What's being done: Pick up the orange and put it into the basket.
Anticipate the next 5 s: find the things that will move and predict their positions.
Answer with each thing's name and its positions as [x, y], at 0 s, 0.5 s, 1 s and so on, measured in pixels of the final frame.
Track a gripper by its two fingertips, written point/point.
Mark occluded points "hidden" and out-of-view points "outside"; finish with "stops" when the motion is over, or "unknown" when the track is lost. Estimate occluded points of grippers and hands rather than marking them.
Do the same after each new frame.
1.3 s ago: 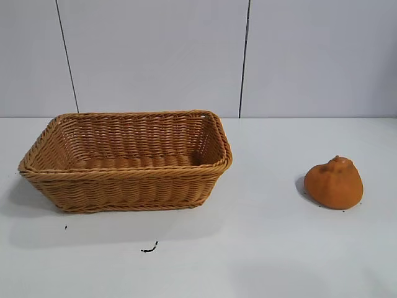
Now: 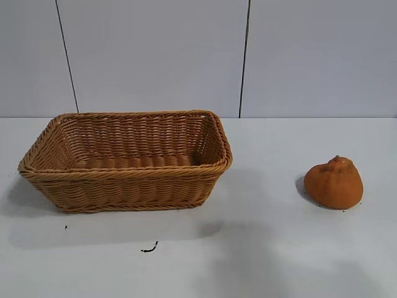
orange: [334, 184] [335, 184] [336, 183] [337, 181] [341, 130] [332, 74] [238, 52] [159, 101] [141, 135] [142, 146] [144, 157]
black robot gripper: outside outside outside [337, 187]/[359, 180] [340, 137]/[362, 127] [330, 79]/[354, 68] [236, 59]/[259, 47] [158, 109]/[177, 99] [180, 123]/[205, 116] [243, 102]/[283, 100] [307, 80]/[360, 83]

